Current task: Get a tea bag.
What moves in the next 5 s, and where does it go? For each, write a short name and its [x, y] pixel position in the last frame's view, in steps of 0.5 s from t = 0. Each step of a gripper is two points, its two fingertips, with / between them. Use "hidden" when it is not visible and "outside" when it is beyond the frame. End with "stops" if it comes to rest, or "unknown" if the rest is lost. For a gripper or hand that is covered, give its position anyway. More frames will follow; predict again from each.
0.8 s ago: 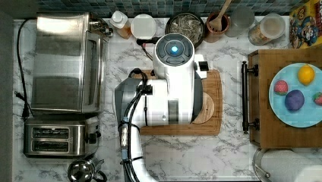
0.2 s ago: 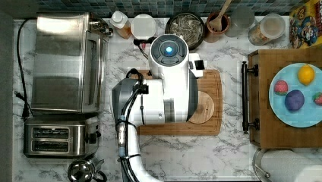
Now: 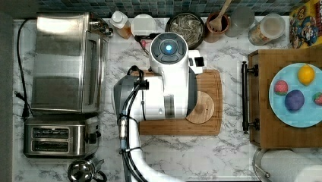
gripper: [172, 81]/[168, 78] [180, 64]/[176, 62] [192, 56]/[182, 46] [197, 53]/[180, 36] [196, 42]/[180, 26] [198, 40]/[186, 27] [196, 36]/[193, 33] [190, 36]/[187, 33] [191, 36]/[188, 33] [188, 37]/[184, 34] [183, 51]/[179, 48]

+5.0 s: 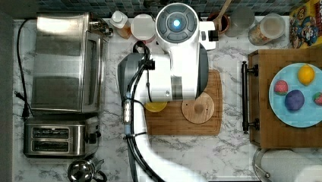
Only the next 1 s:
gripper: [183, 51]/[179, 48] [181, 73]/[177, 70] [176, 77]/[172, 75]

